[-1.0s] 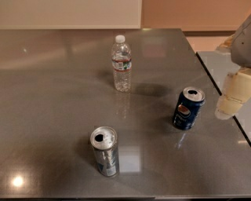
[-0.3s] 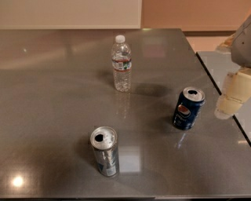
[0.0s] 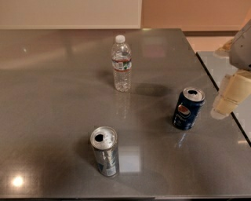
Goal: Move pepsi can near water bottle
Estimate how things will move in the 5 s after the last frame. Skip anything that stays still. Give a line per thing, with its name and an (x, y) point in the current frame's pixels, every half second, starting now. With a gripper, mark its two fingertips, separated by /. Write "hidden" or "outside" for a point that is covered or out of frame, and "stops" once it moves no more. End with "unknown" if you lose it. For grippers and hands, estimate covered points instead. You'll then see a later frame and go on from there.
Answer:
blue Pepsi can: (188, 108) (188, 108) (188, 108) (188, 108) (184, 113) (178, 106) (166, 94) (156, 86) (148, 83) (145, 83) (144, 83)
robot gripper: (215, 116)/(215, 53) (207, 120)/(210, 62) (197, 124)/(201, 72) (186, 129)/(190, 82) (178, 121)/(180, 95) (171, 111)/(175, 89) (160, 98)/(166, 76) (149, 89)/(155, 68) (141, 85)/(148, 65) (138, 85)/(145, 65) (136, 85)/(144, 66)

